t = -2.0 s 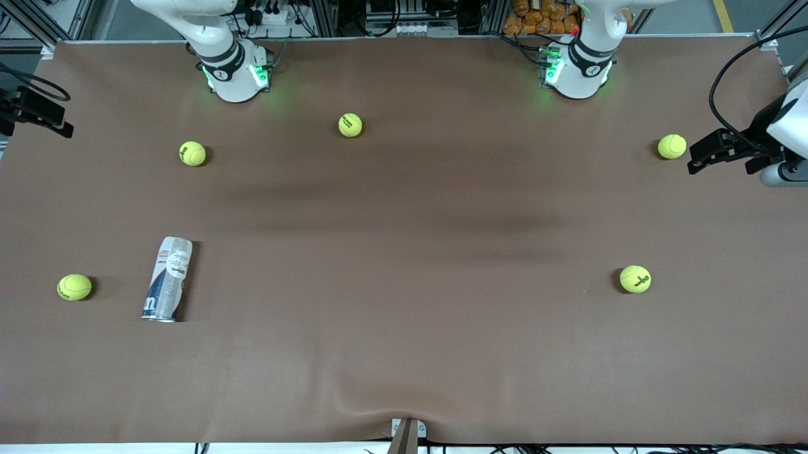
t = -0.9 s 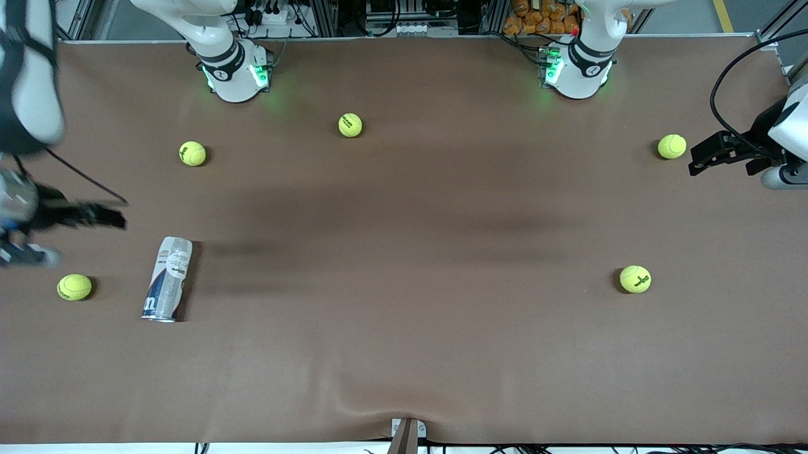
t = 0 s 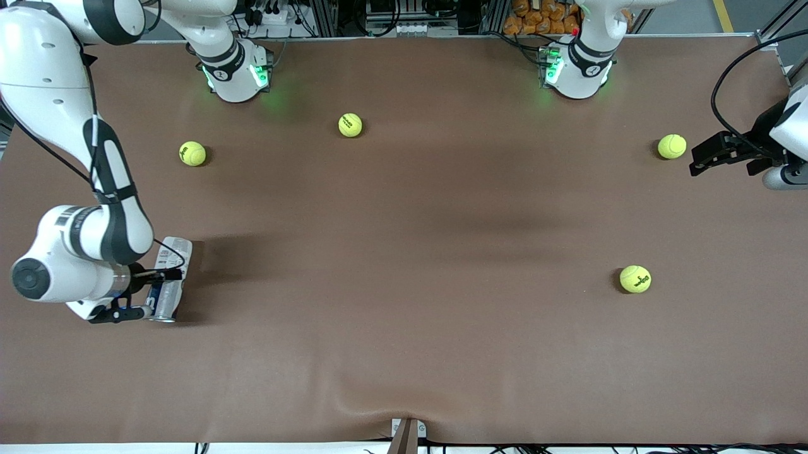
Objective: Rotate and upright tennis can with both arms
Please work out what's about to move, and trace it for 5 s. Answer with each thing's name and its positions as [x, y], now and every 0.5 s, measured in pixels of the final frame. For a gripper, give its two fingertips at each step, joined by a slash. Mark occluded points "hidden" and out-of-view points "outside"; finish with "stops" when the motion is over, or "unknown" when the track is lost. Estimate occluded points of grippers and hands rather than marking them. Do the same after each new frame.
white and blue tennis ball can: [168, 279] [168, 279] [169, 283] [192, 296] [270, 276] [364, 248] [376, 242] [380, 241] [380, 240] [380, 239] [380, 231]
robot's left gripper: [694, 172]/[747, 170] [694, 172]/[747, 170] [694, 172]/[747, 170] [694, 172]/[747, 170] [694, 172]/[747, 170] [694, 172]/[747, 170] [695, 172]/[747, 170] [694, 172]/[747, 170] [689, 173]/[741, 172] [654, 183]/[701, 185] [608, 192]/[643, 198]
robot's right gripper: [143, 278]/[176, 275] [155, 273]/[187, 269] [160, 276]/[185, 272] [174, 294]/[199, 280] [261, 294]/[276, 269] [356, 263]/[358, 236] [370, 257]/[368, 232] [373, 257]/[371, 231] [377, 262]/[374, 231] [379, 252]/[379, 220] [343, 259]/[357, 226]

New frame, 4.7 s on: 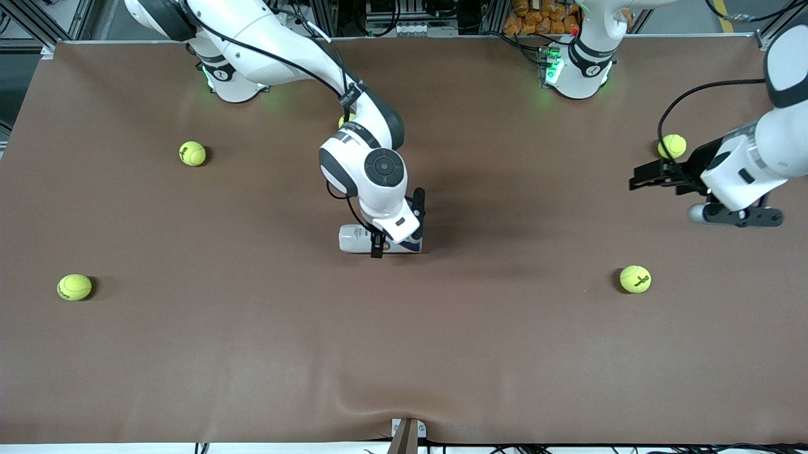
white and blue tennis ball can: [380, 238] [380, 227] [381, 211] stops
robot's left gripper: [631, 186]/[674, 190] [600, 197]/[632, 204] [564, 205]/[586, 214] [537, 203]/[557, 214] [522, 205]/[534, 218] [498, 219]/[504, 230] [457, 219]/[462, 228] [426, 210]/[434, 218] [417, 206]/[426, 212] [411, 210]/[419, 216] [403, 212]/[408, 215]
robot's right gripper: [375, 251]/[379, 218] [313, 265]/[334, 234] [226, 277]/[259, 249] [142, 250]/[184, 230] [65, 197]/[116, 186] [9, 154]/[64, 151] [20, 147]/[71, 145] [2, 142]/[57, 140] outside/[52, 135] stops

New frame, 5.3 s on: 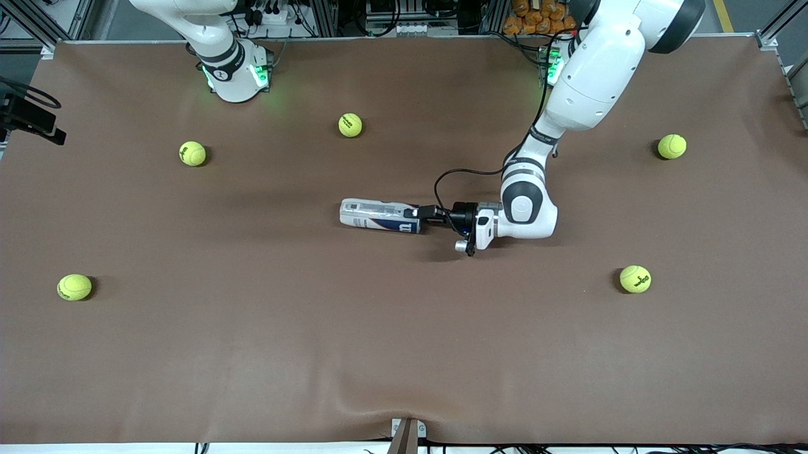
white and blue tennis ball can: [380, 216] [373, 210] [376, 205] [394, 204] [408, 205] [414, 203] [420, 202] [417, 207] [414, 209] stops
robot's left gripper: [403, 214]/[405, 215] [396, 215]/[396, 215] [395, 204]/[396, 204] [393, 201]/[394, 201] [408, 209]/[409, 209] [406, 197]/[407, 197] [404, 196]/[405, 196] [401, 201]/[402, 201] [399, 204]/[402, 203] [387, 207]/[409, 200] [373, 201]/[411, 190]

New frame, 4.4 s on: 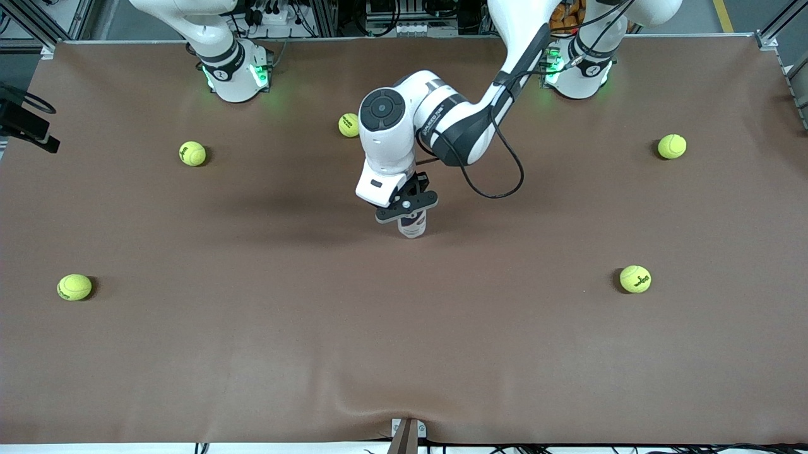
robot's left gripper: [392, 207]/[407, 202] [375, 204]/[412, 192] [389, 200]/[430, 188] [487, 226]/[534, 214] [560, 234]/[609, 224] [628, 220]/[677, 212] [677, 203]/[728, 196] [667, 179]/[716, 174] [677, 184]/[726, 178] [693, 195]/[742, 187] [694, 194]/[743, 187]

